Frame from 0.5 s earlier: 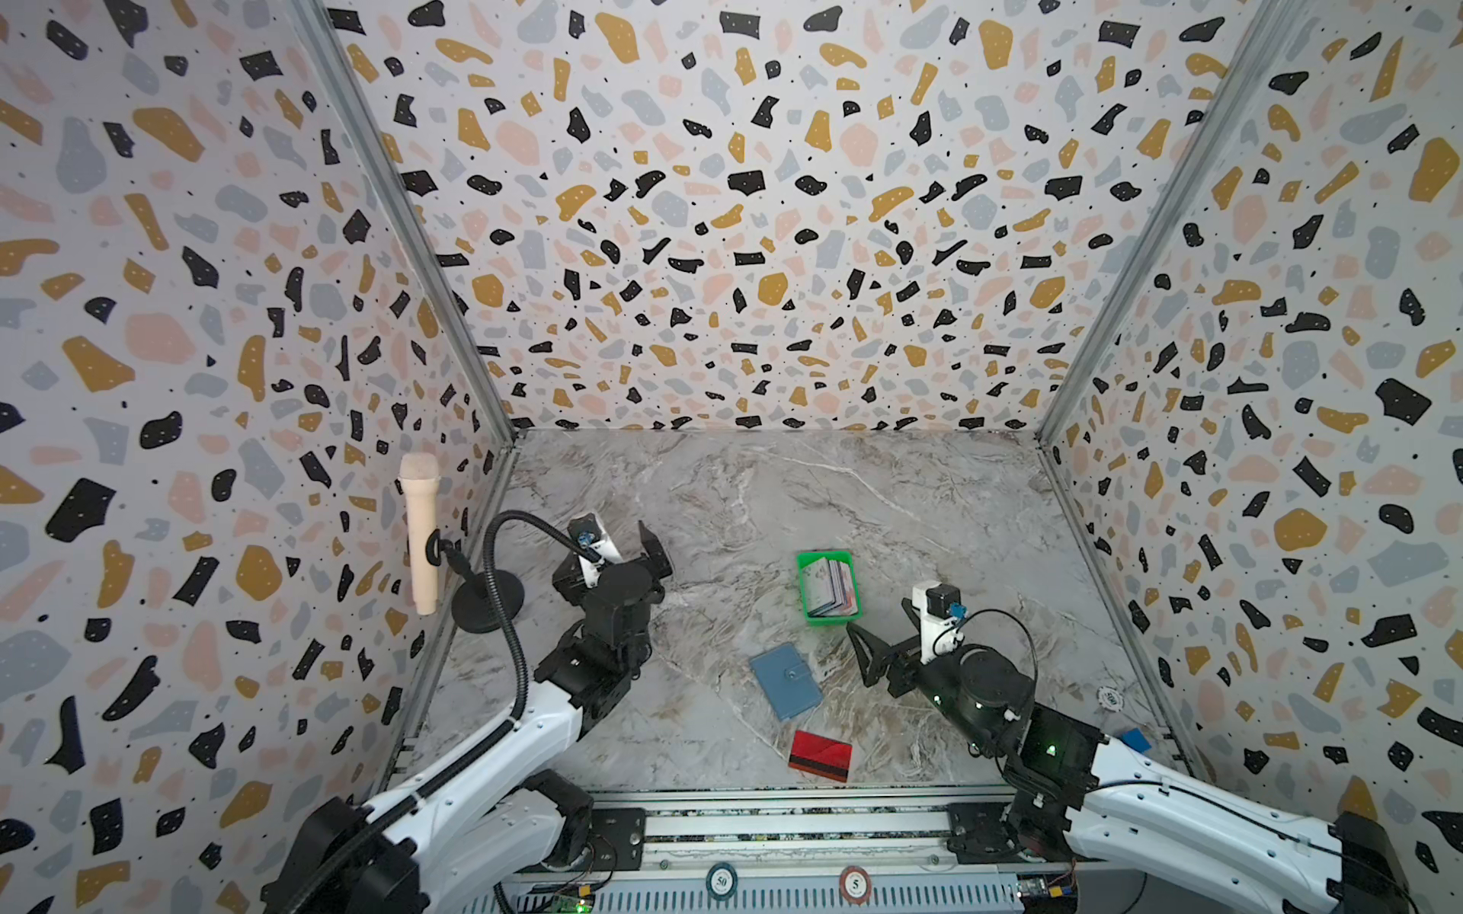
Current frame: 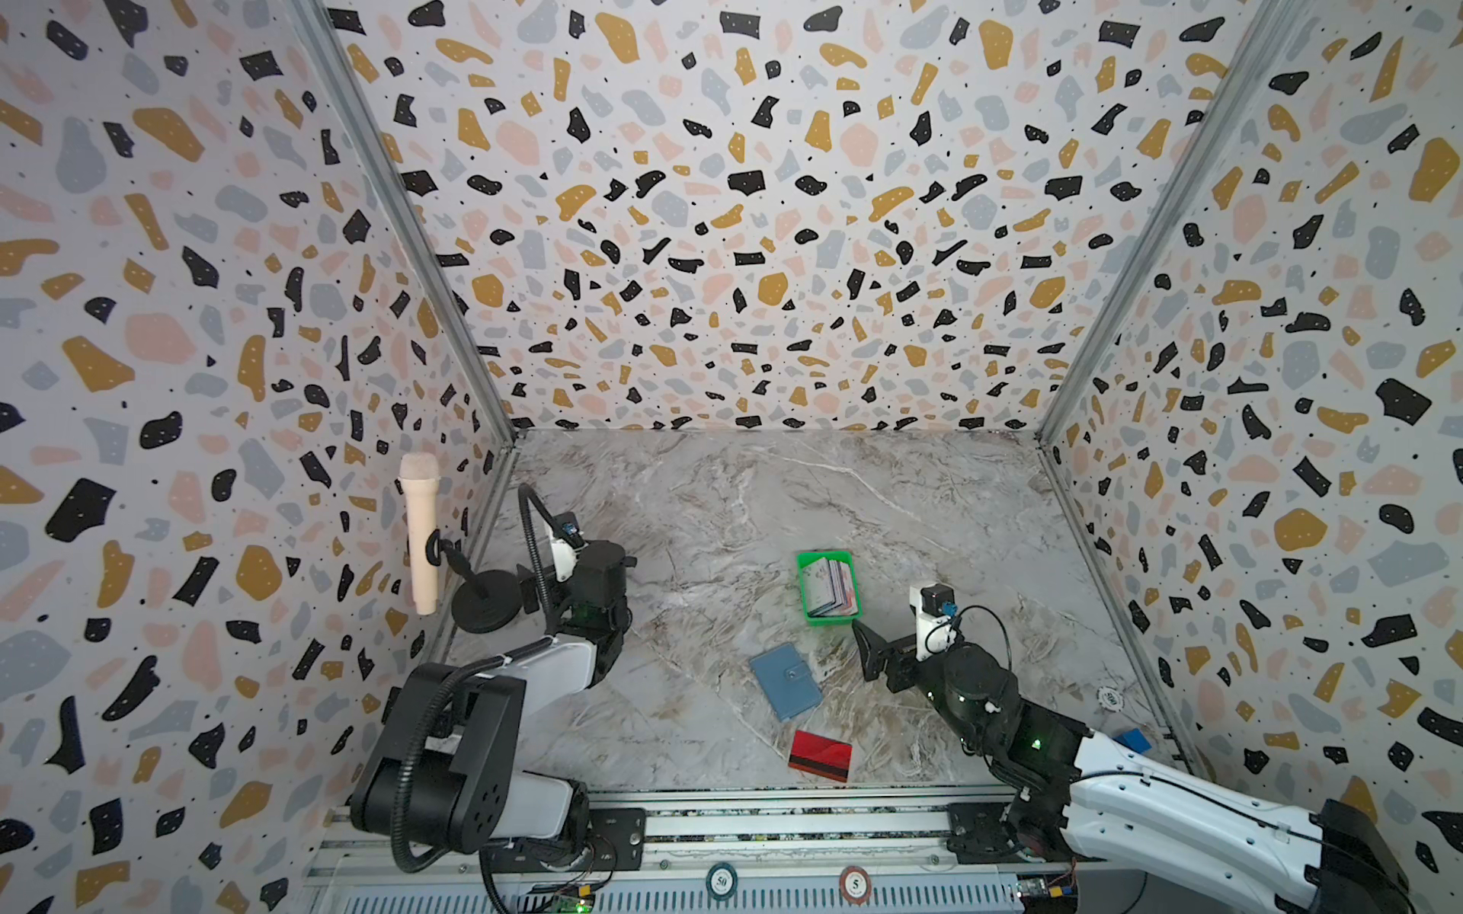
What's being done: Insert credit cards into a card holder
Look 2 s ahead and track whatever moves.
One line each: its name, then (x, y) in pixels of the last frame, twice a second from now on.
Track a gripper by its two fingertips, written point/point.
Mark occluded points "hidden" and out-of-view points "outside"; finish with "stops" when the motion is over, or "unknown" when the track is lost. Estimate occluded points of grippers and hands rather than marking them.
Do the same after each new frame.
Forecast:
robot's right gripper: (856, 621)/(912, 604) (887, 594)/(943, 591) (944, 558)/(1007, 567) (955, 569)/(1013, 572) (947, 566)/(1004, 566)

